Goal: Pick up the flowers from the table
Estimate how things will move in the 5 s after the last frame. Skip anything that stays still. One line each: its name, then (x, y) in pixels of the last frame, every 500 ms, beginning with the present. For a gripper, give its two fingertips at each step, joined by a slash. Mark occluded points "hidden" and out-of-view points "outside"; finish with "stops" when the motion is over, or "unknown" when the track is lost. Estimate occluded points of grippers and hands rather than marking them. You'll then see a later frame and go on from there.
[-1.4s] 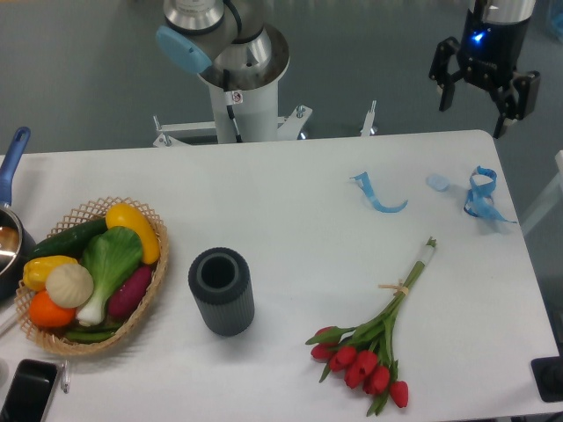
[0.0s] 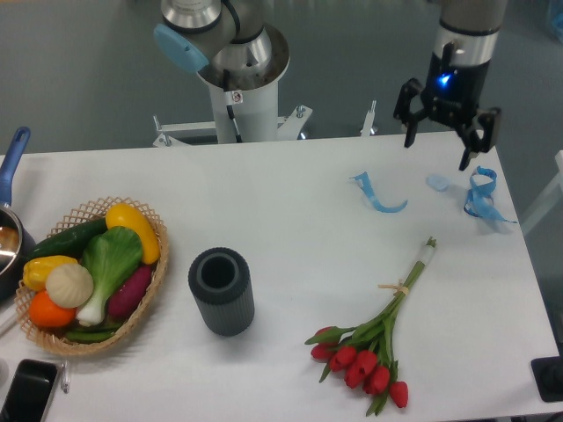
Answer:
bouquet of red tulips: (374, 337) (374, 337) (374, 337) (374, 337) (374, 337) (374, 337) (374, 337) (374, 337) (373, 337) (375, 336) (386, 326)
gripper: (460, 168)/(410, 148) (448, 231)/(398, 213) (433, 279)/(386, 257) (434, 314)/(387, 291) (425, 330)/(380, 306) (411, 329)/(368, 304) (398, 329)/(358, 302) (404, 333)/(364, 307) (395, 331)/(371, 316) (389, 325)/(381, 320) (404, 311)/(394, 306)

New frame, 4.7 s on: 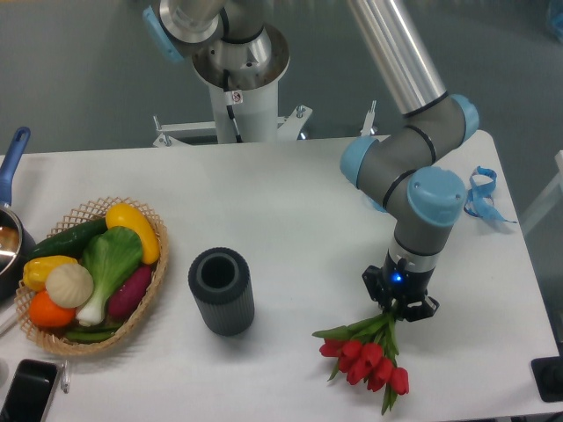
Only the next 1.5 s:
bouquet of red tulips: (376, 335) (391, 322) (409, 291) (419, 266)
gripper: (393, 323)/(384, 317) (413, 301)/(401, 297) (416, 277)/(401, 274) (418, 262)/(403, 257)

